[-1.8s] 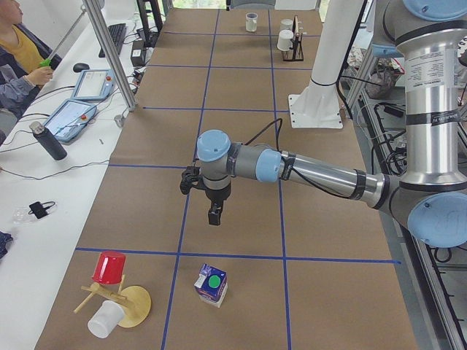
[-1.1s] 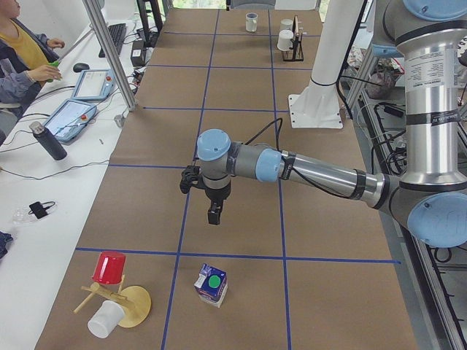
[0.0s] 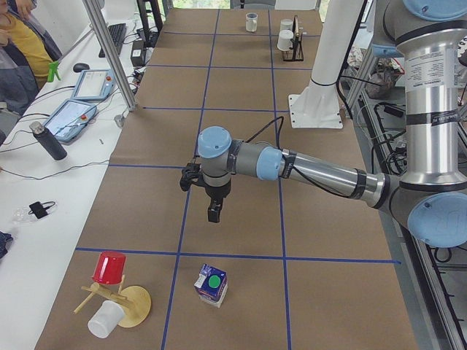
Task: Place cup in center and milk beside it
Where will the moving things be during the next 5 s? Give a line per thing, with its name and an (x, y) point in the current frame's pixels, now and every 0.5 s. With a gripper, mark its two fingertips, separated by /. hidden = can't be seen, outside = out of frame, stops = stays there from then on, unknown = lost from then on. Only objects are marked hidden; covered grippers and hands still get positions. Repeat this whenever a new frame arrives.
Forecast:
white cup: (251, 23) (251, 23) (251, 23) (251, 23) (251, 23) (250, 22) (248, 22) (244, 24) (224, 41) (209, 59) (207, 79)
robot's right gripper: (241, 9)/(242, 4) (247, 10)/(246, 4) (251, 13)/(250, 8) (252, 15)/(251, 10) (251, 16)/(251, 11) (251, 17)/(250, 13) (250, 17)/(250, 16) (242, 12)/(242, 12) (218, 23)/(218, 23) (204, 56)/(204, 56) (202, 78)/(202, 77)

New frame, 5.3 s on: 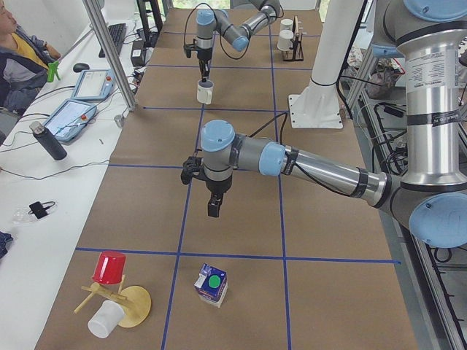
white cup: (205, 92) (204, 97) (204, 101) stops
robot's left gripper: (215, 215)/(222, 193) (216, 216)/(223, 194) (216, 216)/(223, 194) (216, 214)/(223, 192) (216, 214)/(222, 191) (213, 238)/(215, 211) (209, 267)/(198, 239) (210, 292)/(195, 265) (217, 296)/(198, 271) (214, 296)/(194, 274) (212, 302)/(190, 281)
robot's right gripper: (200, 83)/(200, 83) (200, 88)/(199, 88) (200, 91)/(200, 90) (200, 94)/(198, 89) (194, 82)/(192, 75) (196, 68)/(195, 62) (196, 65)/(195, 59) (197, 59)/(196, 53) (198, 59)/(197, 53) stops

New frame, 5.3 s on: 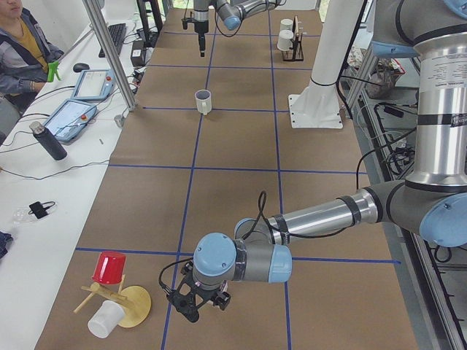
blue and white milk carton: (212, 286) (212, 286) (212, 286) (212, 286) (210, 284) (199, 271) (182, 207) (168, 149) (177, 123) (184, 103) (186, 103)
robot's left gripper: (214, 302)/(192, 282) (217, 300)/(195, 280) (220, 296)/(198, 277) (221, 294)/(199, 275) (220, 293)/(200, 276) (205, 277)/(190, 264) (176, 212)/(163, 201) (172, 132)/(160, 126) (186, 96)/(176, 92) stops
robot's right gripper: (201, 57)/(200, 51) (201, 57)/(200, 51) (201, 57)/(200, 51) (202, 58)/(201, 52) (202, 59)/(201, 53) (203, 58)/(202, 52) (208, 49)/(207, 44) (211, 38)/(212, 32) (215, 29)/(217, 23) stops

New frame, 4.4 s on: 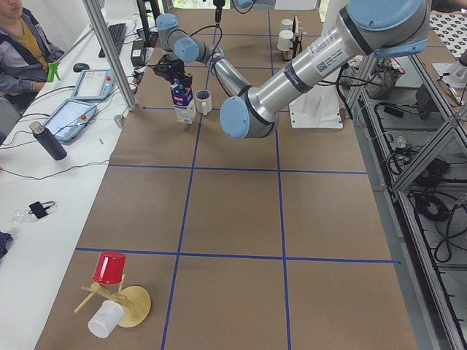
robot's left gripper: (186, 93)/(175, 90) (187, 94)/(176, 90) (189, 96)/(178, 91) (191, 94)/(175, 88) (188, 87)/(173, 77) (176, 123)/(171, 108) (161, 167)/(168, 150) (177, 204)/(189, 185) (191, 213)/(200, 193) (195, 214)/(203, 193) (193, 206)/(202, 185)
robot's right gripper: (217, 28)/(218, 22) (217, 28)/(219, 22) (217, 28)/(219, 22) (216, 27)/(218, 21) (215, 26)/(217, 20) (215, 24)/(216, 18) (214, 22)/(216, 16) (214, 14)/(215, 8) (218, 13)/(218, 7) (220, 17)/(220, 10) (222, 21)/(221, 15)

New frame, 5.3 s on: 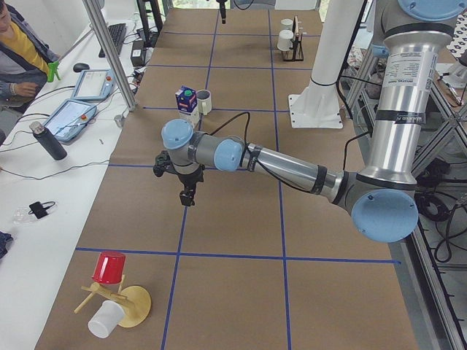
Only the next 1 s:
robot's left gripper: (192, 204)/(200, 183) (191, 204)/(200, 183) (187, 214)/(196, 193)

